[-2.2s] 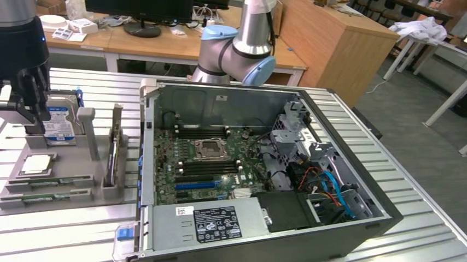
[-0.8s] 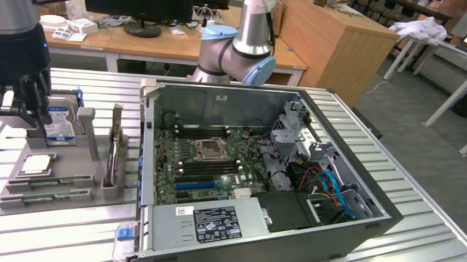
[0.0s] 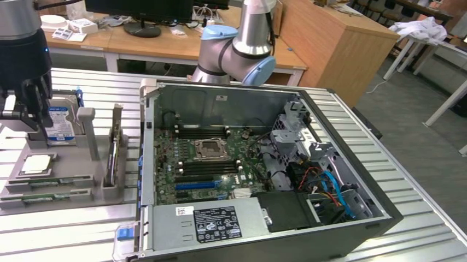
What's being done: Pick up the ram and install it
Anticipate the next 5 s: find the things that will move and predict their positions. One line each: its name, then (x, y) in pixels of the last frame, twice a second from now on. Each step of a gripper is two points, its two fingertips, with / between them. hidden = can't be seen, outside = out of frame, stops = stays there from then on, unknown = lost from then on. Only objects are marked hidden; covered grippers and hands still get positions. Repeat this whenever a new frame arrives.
black two-finger robot gripper: (39, 140)/(46, 126) (40, 142)/(47, 128) (40, 144)/(48, 130) (41, 146)/(48, 132) (42, 148)/(49, 134) (43, 150)/(49, 136) (43, 152)/(50, 138) (44, 154)/(51, 140) stops

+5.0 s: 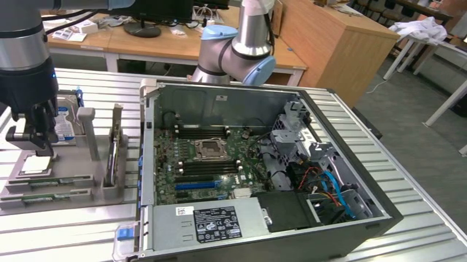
black two-finger robot gripper: (45, 156)/(51, 142) (44, 158)/(51, 144) (43, 160)/(50, 145) (42, 161)/(49, 146) (41, 162)/(49, 148) (41, 163)/(48, 149) (41, 164)/(48, 150) (40, 166)/(47, 151) stops

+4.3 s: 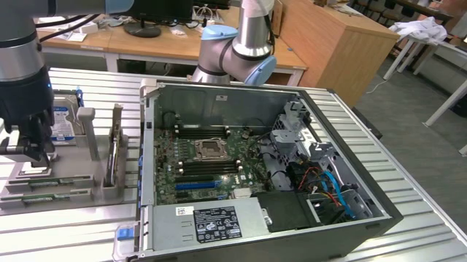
black two-finger robot gripper: (40, 167)/(47, 152) (41, 168)/(48, 153) (41, 169)/(49, 155) (42, 170)/(49, 156) (42, 171)/(49, 156) (42, 172)/(49, 157) (42, 173)/(49, 158) (43, 175)/(50, 160) (44, 177)/(51, 162) stops

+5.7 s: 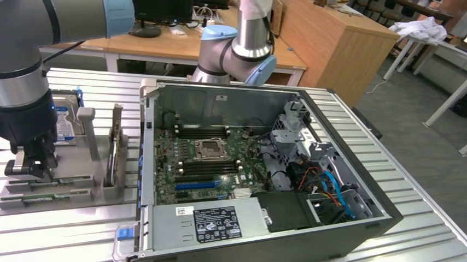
black two-finger robot gripper: (44, 182)/(51, 167) (44, 182)/(51, 167) (44, 183)/(51, 167) (45, 184)/(52, 169) (46, 185)/(52, 170) (46, 186)/(53, 171) (47, 187)/(54, 172) (48, 188)/(54, 173) stops

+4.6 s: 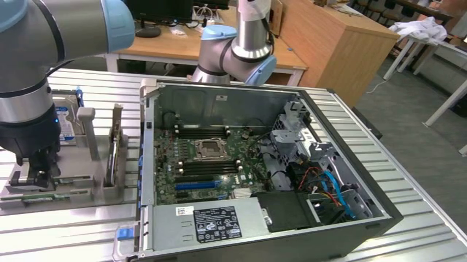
black two-finger robot gripper: (48, 191)/(55, 175) (48, 191)/(55, 175) (48, 192)/(55, 176) (49, 193)/(55, 178) (50, 195)/(56, 179) (50, 196)/(57, 181) (51, 197)/(57, 182) stops

